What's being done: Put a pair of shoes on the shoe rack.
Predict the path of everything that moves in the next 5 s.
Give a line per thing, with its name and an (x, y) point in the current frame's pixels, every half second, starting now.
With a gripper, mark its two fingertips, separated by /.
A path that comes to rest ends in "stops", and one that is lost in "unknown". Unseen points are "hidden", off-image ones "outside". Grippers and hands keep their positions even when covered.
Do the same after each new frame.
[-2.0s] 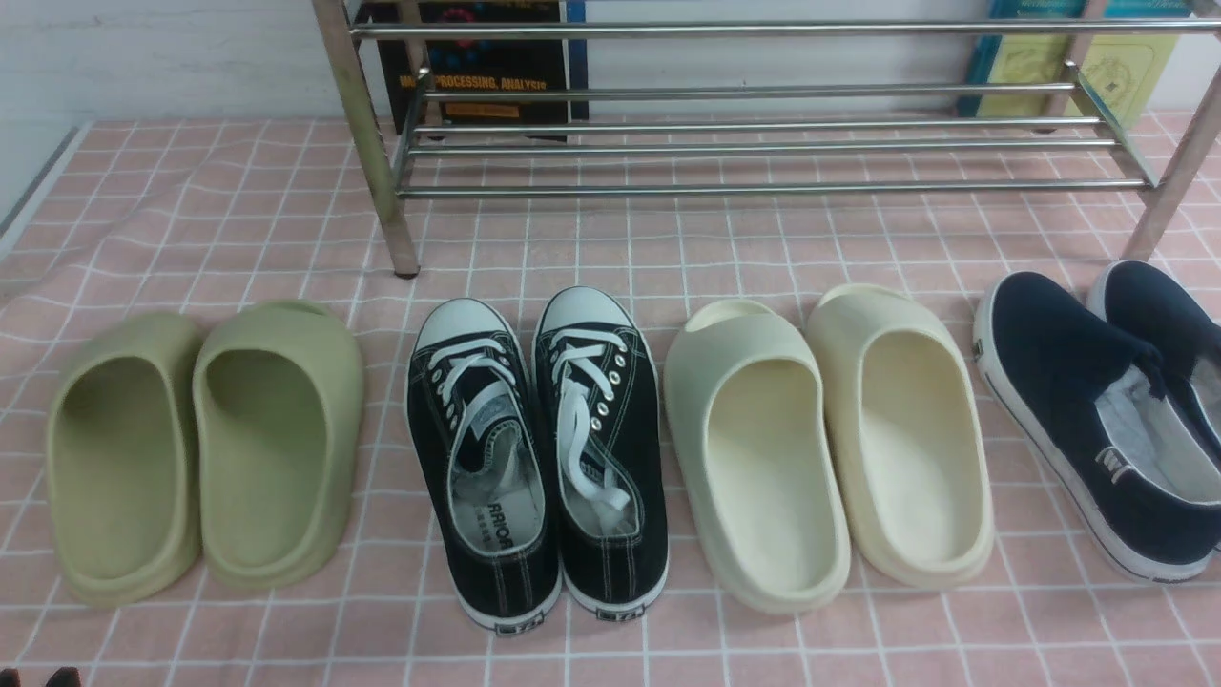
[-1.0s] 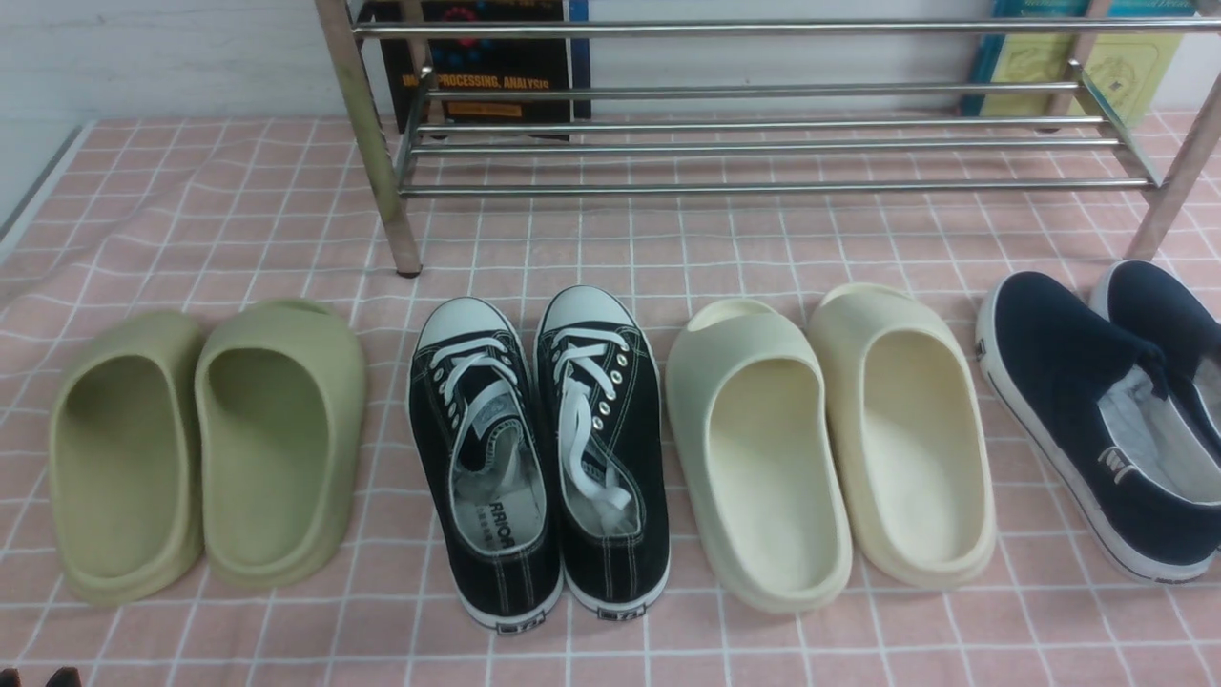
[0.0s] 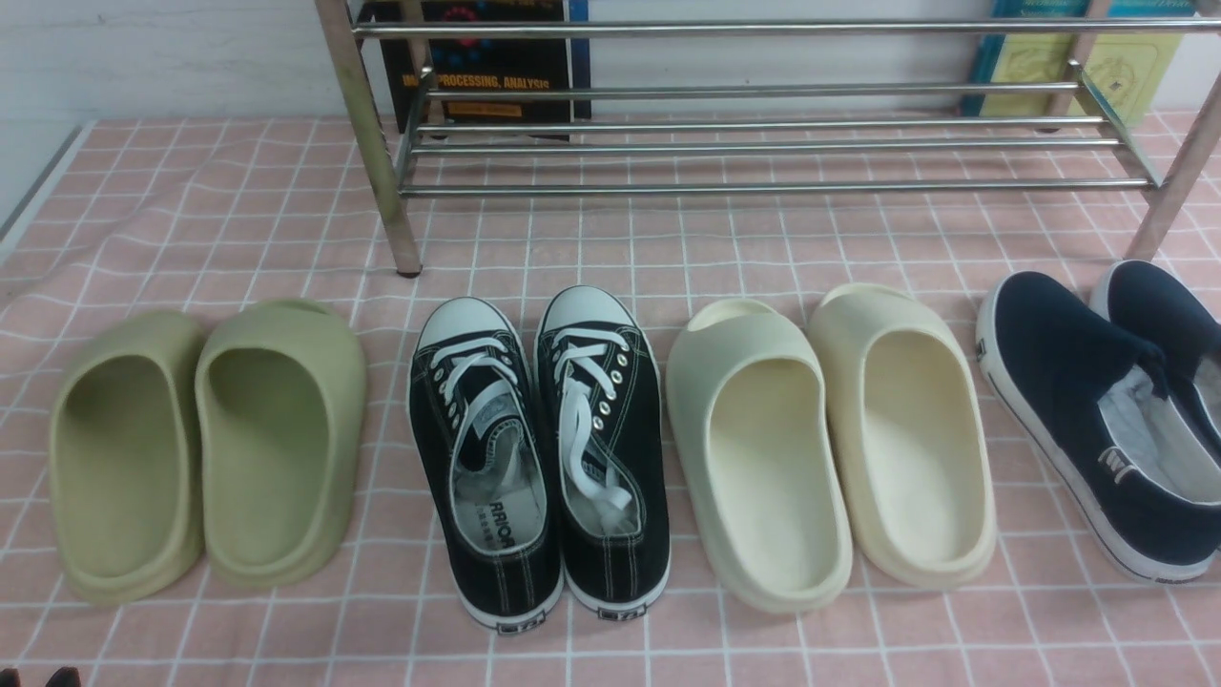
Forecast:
black lace-up sneaker: (485, 464) (485, 464) (485, 464) (485, 464) (485, 464) (485, 464) (485, 464) (485, 464) (486, 450) (460, 281) (500, 202)
robot's left gripper: (32, 676)/(79, 683) (34, 671)/(81, 676) outside outside (140, 350)/(140, 350) (35, 424)/(36, 424) (376, 486)/(391, 492) (447, 515)/(529, 524) (483, 491)/(485, 492) (429, 240)/(432, 239) (496, 119)/(499, 118)

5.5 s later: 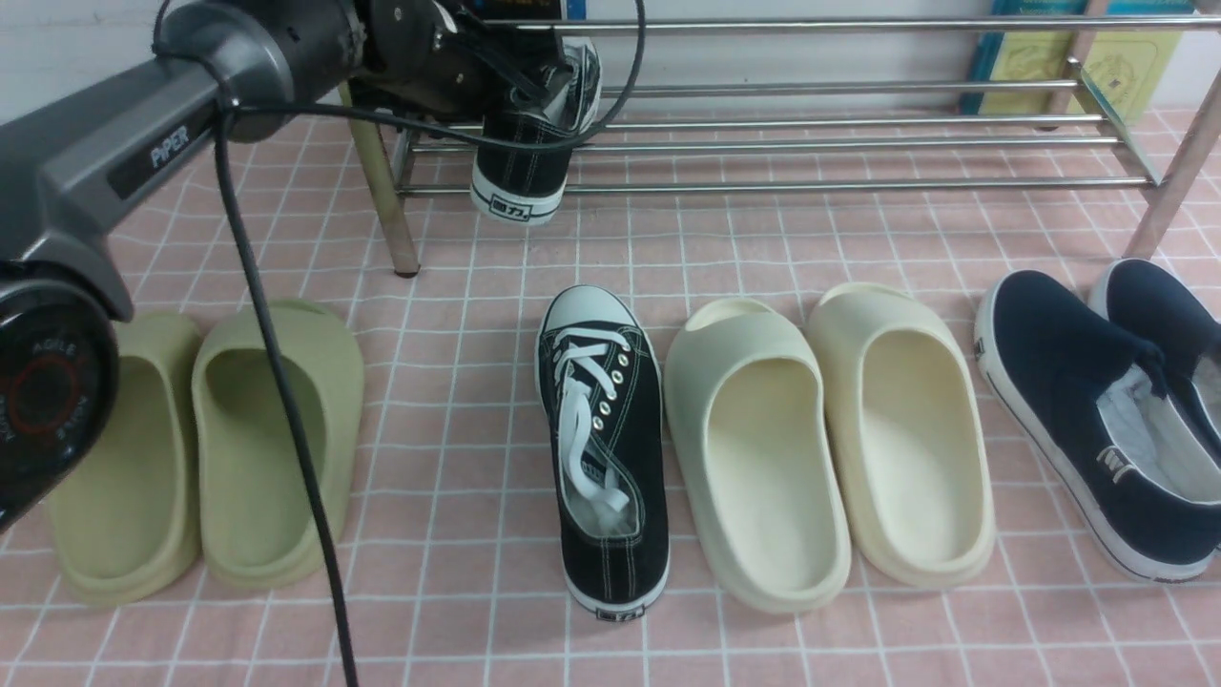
black lace-up sneaker: (603, 452) (603, 452) (603, 452) (603, 452) (603, 452) (603, 452) (603, 452) (603, 452) (644, 332) (651, 230) (640, 151)
robot's left gripper: (544, 89)/(548, 88) (515, 106)/(557, 98) (499, 214)/(500, 214) (580, 226)/(580, 226) (566, 207)/(571, 207) (438, 100)/(505, 109) (543, 467)/(611, 491) (585, 509)/(632, 516) (608, 403)/(611, 403) (621, 245)/(623, 245) (651, 174)/(653, 174)

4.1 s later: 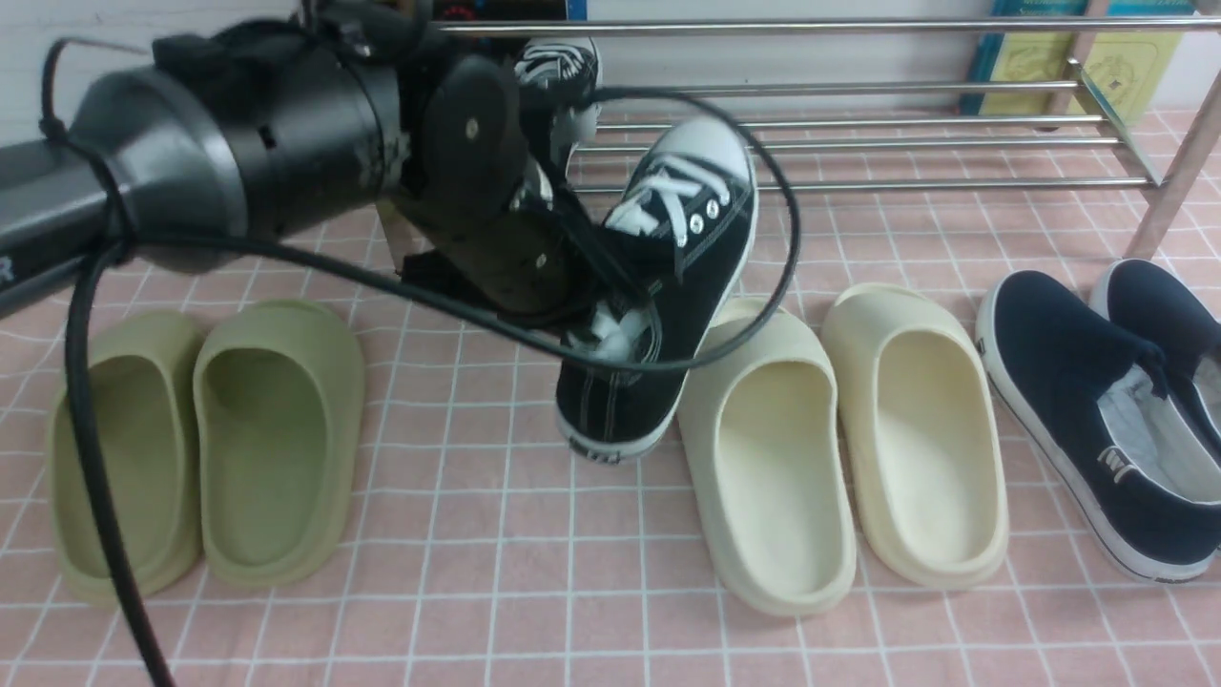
black lace-up sneaker: (658, 288) (648, 209) (637, 130) (639, 151) (639, 151) (645, 138) stops
robot's left gripper: (624, 327)/(626, 327) (627, 224)/(630, 223) (643, 162)/(645, 162) (604, 139)/(647, 127) (653, 230)/(654, 230) (681, 212)/(681, 212) (602, 14)/(603, 15) outside (14, 353)/(19, 354) outside outside

